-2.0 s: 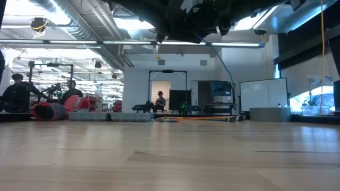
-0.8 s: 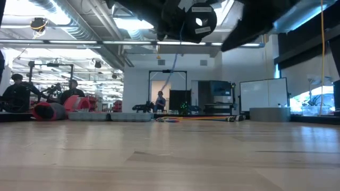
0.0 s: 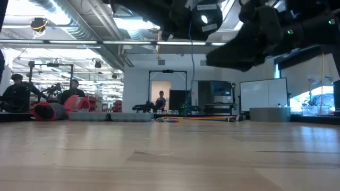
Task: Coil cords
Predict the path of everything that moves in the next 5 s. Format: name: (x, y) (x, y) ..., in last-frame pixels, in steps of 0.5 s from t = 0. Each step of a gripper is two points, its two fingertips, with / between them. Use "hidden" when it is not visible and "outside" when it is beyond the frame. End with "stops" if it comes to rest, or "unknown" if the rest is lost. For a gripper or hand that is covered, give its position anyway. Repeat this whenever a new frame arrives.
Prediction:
black spool of blue wire: (205, 19) (207, 16) (208, 16) (208, 15) (209, 15) (206, 16) (202, 18) (200, 20) (199, 22) (197, 23) (195, 20)
robot's left gripper: (206, 37)/(206, 37) (209, 36)/(209, 36) (209, 34)/(209, 34) (210, 34)/(210, 34) (210, 33)/(210, 33) (206, 33)/(206, 33) (202, 35)/(202, 35) (200, 38)/(200, 38) (198, 43)/(198, 43) stops
robot's right gripper: (206, 59)/(206, 64) (193, 65)/(194, 69) (192, 64)/(194, 68) (192, 61)/(193, 66) (192, 64)/(193, 65) (209, 64)/(209, 64) (215, 59)/(215, 59) (216, 42)/(216, 42) (215, 24)/(215, 24) (223, 18)/(223, 18) outside

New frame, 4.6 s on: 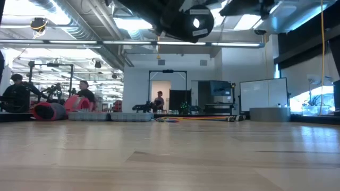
black spool of blue wire: (197, 23) (195, 19) (195, 20) (195, 26) (195, 26) (195, 50) (194, 96) (201, 114) (205, 119) stops
robot's left gripper: (196, 42)/(196, 42) (196, 41)/(196, 41) (196, 42)/(196, 42) (195, 43)/(195, 43) (195, 43)/(195, 43) (193, 61)/(193, 61) (191, 108)/(191, 108) (193, 109)/(192, 112) (178, 104)/(174, 115) (198, 89)/(200, 91) (198, 104)/(199, 104)
robot's right gripper: (221, 11)/(221, 11) outside outside outside outside (254, 41)/(251, 43) (252, 53)/(251, 54) (255, 56)/(253, 58) (255, 57)/(253, 58) (252, 66)/(252, 65) (242, 91)/(244, 88)

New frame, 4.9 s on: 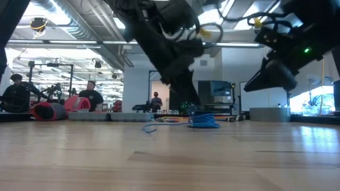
black spool of blue wire: (203, 119) (202, 119) (200, 119) (199, 119) (195, 119) (192, 119) (194, 119) (197, 119) (185, 119) (177, 120) (186, 120)
robot's left gripper: (197, 102)/(198, 102) (206, 105)/(206, 105) (197, 111)/(197, 111) (200, 109)/(200, 109) (201, 109)/(201, 109) (193, 113)/(193, 113) (192, 114)/(192, 115) (189, 116)/(189, 116) (176, 114)/(176, 114) (171, 106)/(171, 106) (189, 100)/(189, 100)
robot's right gripper: (244, 89)/(245, 86) (240, 101)/(240, 97) (231, 113)/(230, 110) (209, 129)/(208, 124) (208, 134)/(208, 133) (208, 135)/(208, 134) (227, 122)/(227, 122) (253, 105)/(253, 105) (257, 101)/(257, 101) (272, 89)/(272, 89) (271, 89)/(271, 89)

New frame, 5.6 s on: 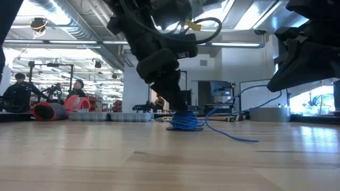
black spool of blue wire: (184, 120) (172, 120) (168, 119) (206, 124) (222, 125) (223, 125) (208, 124) (189, 122) (184, 121) stops
robot's left gripper: (183, 114)/(183, 114) (168, 120)/(168, 120) (159, 123)/(159, 124) (153, 126)/(153, 127) (152, 126)/(152, 126) (200, 90)/(200, 90) (213, 110)/(213, 109) (182, 104)/(182, 104) (189, 106)/(189, 106) (183, 112)/(183, 112) (182, 115)/(182, 116)
robot's right gripper: (271, 88)/(271, 88) (293, 67)/(293, 67) outside outside outside outside (315, 51)/(307, 53) (271, 47)/(267, 50) (226, 114)/(226, 115) (216, 117)/(217, 118) (210, 127)/(212, 127)

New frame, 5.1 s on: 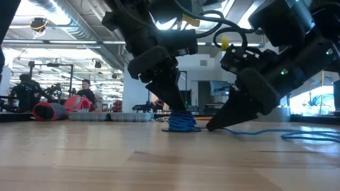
black spool of blue wire: (182, 121) (176, 121) (169, 121) (162, 122) (152, 122) (150, 122) (150, 122) (156, 122) (154, 122) (130, 121) (95, 121)
robot's left gripper: (182, 116)/(182, 116) (179, 117)/(179, 117) (169, 121)/(168, 122) (154, 127)/(153, 127) (145, 130)/(144, 130) (146, 130)/(145, 130) (147, 129)/(146, 130) (148, 129)/(148, 129) (145, 130)/(144, 130) (120, 134)/(119, 134) (79, 134)/(78, 134)
robot's right gripper: (208, 130)/(210, 129) (213, 128)/(213, 128) (259, 107)/(259, 107) (288, 99)/(288, 99) (291, 98)/(289, 94) (206, 102)/(204, 98) (181, 128)/(179, 125) (198, 122)/(198, 122) (256, 109)/(256, 109) (274, 109)/(274, 109) (282, 109)/(282, 109)

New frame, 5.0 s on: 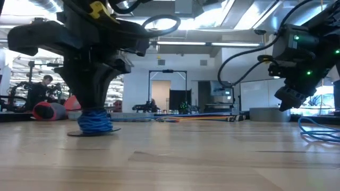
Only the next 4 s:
black spool of blue wire: (95, 121) (99, 123) (120, 111) (122, 123) stops
robot's left gripper: (79, 134)/(78, 134) (103, 127)/(102, 127) (120, 110)/(119, 110) (126, 101)/(125, 101) (129, 107)/(128, 107) (126, 107)/(124, 107) (129, 107)/(126, 108) (127, 111)/(125, 112) (126, 112)/(124, 112)
robot's right gripper: (282, 109)/(282, 109) (263, 101)/(265, 99) (235, 80)/(236, 81) (218, 70)/(217, 73) (204, 96)/(203, 96) (203, 94)/(201, 94) (199, 87)/(196, 89) (194, 86)/(191, 88) (161, 109)/(160, 109)

